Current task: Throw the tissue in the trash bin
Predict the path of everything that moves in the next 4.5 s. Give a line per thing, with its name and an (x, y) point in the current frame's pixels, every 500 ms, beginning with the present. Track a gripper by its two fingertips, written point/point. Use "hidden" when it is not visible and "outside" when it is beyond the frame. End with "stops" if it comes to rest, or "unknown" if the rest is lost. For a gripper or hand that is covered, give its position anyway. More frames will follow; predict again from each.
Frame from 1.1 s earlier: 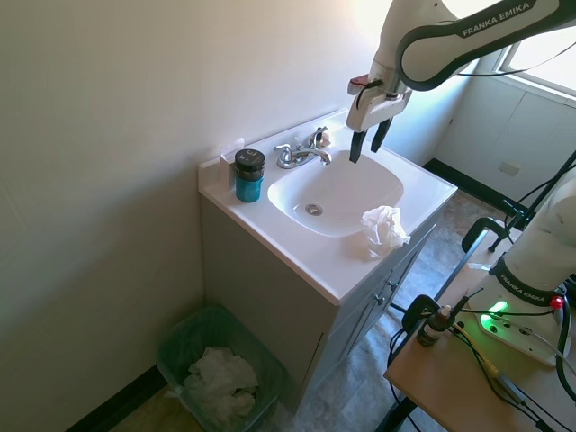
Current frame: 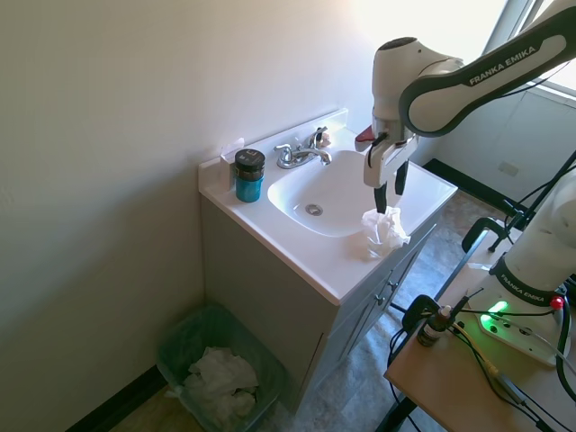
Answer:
crumpled white tissue: (384, 230) (384, 230) (384, 230) (384, 228) (380, 224) (339, 223) (275, 225) (256, 279) (238, 334) (226, 370)
gripper: (399, 194)/(383, 211) (396, 209)/(379, 226) (395, 211)/(381, 226) (389, 212)/(382, 220) (385, 215)/(384, 216) (351, 195)/(351, 195) (273, 213)/(273, 213) (233, 259)/(233, 259) (232, 266)/(231, 267) (229, 252)/(219, 265)

